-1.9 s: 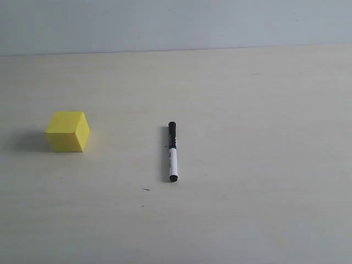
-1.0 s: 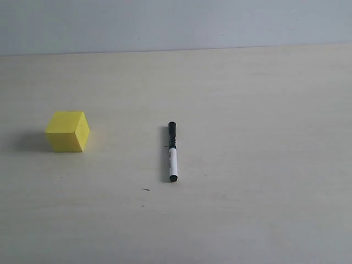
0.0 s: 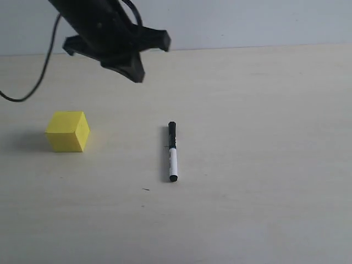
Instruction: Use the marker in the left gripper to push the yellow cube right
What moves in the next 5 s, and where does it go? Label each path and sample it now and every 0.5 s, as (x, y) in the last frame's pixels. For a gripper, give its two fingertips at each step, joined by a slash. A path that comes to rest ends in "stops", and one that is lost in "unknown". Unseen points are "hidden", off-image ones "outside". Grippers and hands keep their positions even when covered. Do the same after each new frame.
robot's left gripper: (137, 78)/(138, 78) (161, 139)/(187, 141) (160, 157)/(185, 157) (165, 161)/(191, 162) (163, 161)/(189, 161) (163, 163)/(188, 164) (169, 164)/(181, 165) (170, 164)/(180, 165) (169, 165)/(179, 167) (167, 166)/(180, 168) (169, 168)/(179, 171)

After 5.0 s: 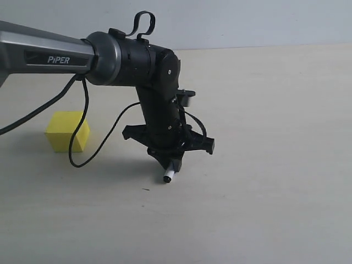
yellow cube: (68, 131) (68, 131) (68, 131) (68, 131) (68, 131) (68, 131) (84, 130) (103, 128) (121, 126) (129, 125) (129, 125)
black and white marker: (178, 152) (173, 100) (66, 62) (37, 75) (27, 101) (16, 128) (31, 132) (52, 132) (67, 130) (58, 127) (64, 113)
robot's left gripper: (169, 168)/(179, 171) (154, 110)/(161, 117) (34, 47)/(35, 57) outside outside outside outside (16, 137)/(13, 145) (59, 132)/(56, 140) (42, 128)/(40, 136) (49, 112)/(47, 121)

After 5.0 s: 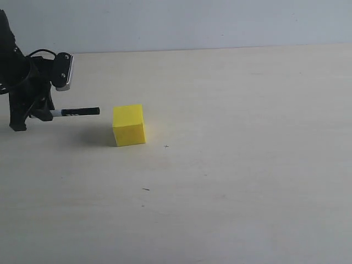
yellow cube: (129, 125) (139, 125) (152, 127) (164, 128) (167, 128) (181, 127) (200, 129) (209, 130) (210, 130) (210, 130) (230, 130)
black and white marker: (64, 113) (91, 119) (97, 120) (102, 120) (113, 124) (125, 116) (135, 114) (157, 121) (148, 120) (151, 127) (180, 130)
robot's left gripper: (49, 112)/(47, 121) (78, 117)/(75, 125) (62, 114)/(59, 122) (98, 118)/(95, 126) (91, 125)/(89, 133) (107, 112)/(107, 121) (131, 108)/(129, 117) (136, 119)/(134, 128) (126, 119)/(124, 127) (133, 134)/(133, 143) (160, 128)/(159, 137)

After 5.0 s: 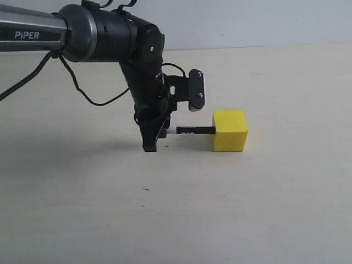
yellow cube: (230, 130) (233, 130) (245, 132) (250, 130) (259, 130) (263, 131) (264, 131) (265, 131) (271, 131) (279, 131) (288, 130)
black and white marker: (180, 130) (166, 124) (195, 133) (200, 123) (200, 125) (199, 128) (199, 131) (198, 135) (205, 133) (218, 128) (215, 124)
robot's left gripper: (160, 128)/(159, 137) (148, 123)/(147, 132) (177, 130)/(176, 140) (183, 124)/(183, 133) (178, 121)/(178, 130) (198, 133)/(197, 142) (173, 127)/(173, 136) (182, 124)/(182, 132) (195, 132)/(195, 140) (202, 127)/(203, 136) (206, 123)/(208, 131)

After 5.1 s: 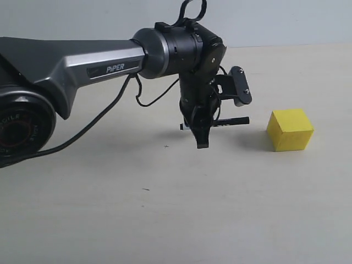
yellow cube: (290, 130) (290, 130) (290, 130) (298, 130) stops
black and white marker: (215, 124) (211, 124) (216, 124) (246, 126) (191, 102) (182, 119) (172, 135) (166, 146) (165, 149) stops
robot's left gripper: (198, 122)/(199, 131) (192, 122)/(193, 131) (199, 124)/(201, 133) (226, 124)/(228, 134) (175, 108)/(180, 115) (141, 124)/(152, 126) (158, 153)/(168, 151) (164, 166)/(174, 164) (161, 170)/(172, 168) (160, 169)/(171, 167) (156, 169)/(178, 165)

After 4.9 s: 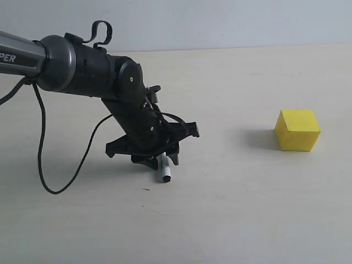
robot's left gripper: (156, 169)/(178, 165) (158, 159)/(181, 155) (175, 97)/(176, 97) (130, 119)/(131, 119) (130, 119)/(131, 119) (48, 93)/(49, 93) outside stops

